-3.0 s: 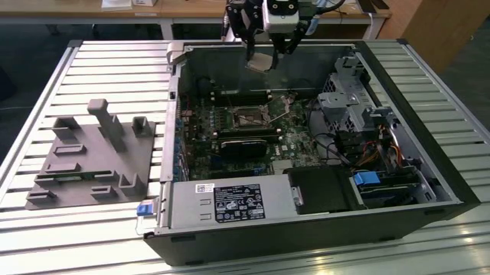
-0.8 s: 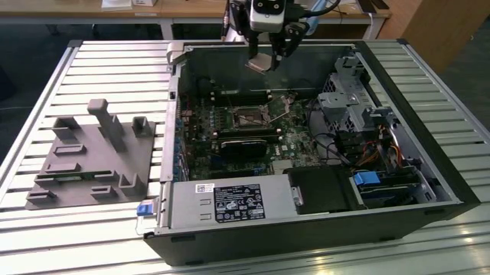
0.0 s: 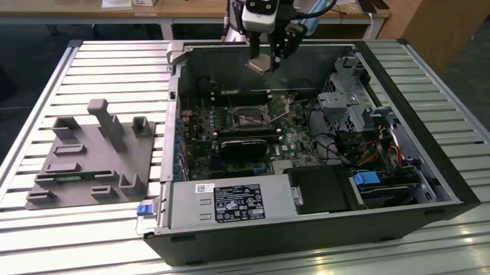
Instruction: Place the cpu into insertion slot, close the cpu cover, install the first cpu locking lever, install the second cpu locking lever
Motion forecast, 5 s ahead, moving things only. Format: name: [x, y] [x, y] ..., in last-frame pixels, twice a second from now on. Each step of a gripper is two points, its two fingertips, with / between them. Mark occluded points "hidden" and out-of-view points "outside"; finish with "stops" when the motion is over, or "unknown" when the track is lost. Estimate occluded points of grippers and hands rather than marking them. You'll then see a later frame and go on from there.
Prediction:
silver square CPU: [260, 64] [259, 65] [259, 65] [259, 66] [259, 67] [259, 69] [258, 70] [258, 72] [258, 73] [257, 75] [257, 77]
gripper: [272, 77]/[255, 66] [271, 77]/[255, 66] [270, 78]/[255, 66] [270, 79]/[255, 67] [270, 80]/[255, 68] [270, 82]/[255, 70] [269, 84]/[255, 72] [269, 85]/[255, 73] [269, 87]/[255, 74] stops

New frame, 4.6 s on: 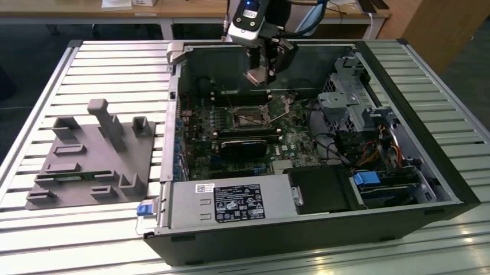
silver square CPU: [257, 76] [257, 77] [256, 79] [256, 81] [256, 82] [255, 84] [255, 85] [254, 87] [254, 89] [253, 91] [253, 93]
gripper: [268, 88]/[255, 76] [267, 90]/[254, 78] [266, 92]/[254, 80] [266, 94]/[255, 81] [265, 96]/[255, 82] [265, 97]/[255, 83] [264, 98]/[255, 84] [263, 100]/[256, 86] [262, 102]/[256, 88] [261, 104]/[256, 90] [261, 106]/[256, 92]

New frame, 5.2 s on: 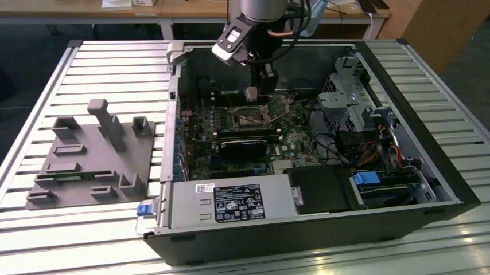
silver square CPU: [253, 94] [252, 97] [252, 99] [251, 101] [250, 104] [250, 106] [250, 108] [249, 110] [249, 111] stops
gripper: [261, 107]/[256, 93] [260, 109]/[256, 96] [259, 112]/[256, 98] [258, 114]/[255, 101] [257, 117]/[254, 103] [257, 119]/[253, 105] [256, 121]/[252, 107] [255, 122]/[252, 108] [255, 123]/[252, 110] stops

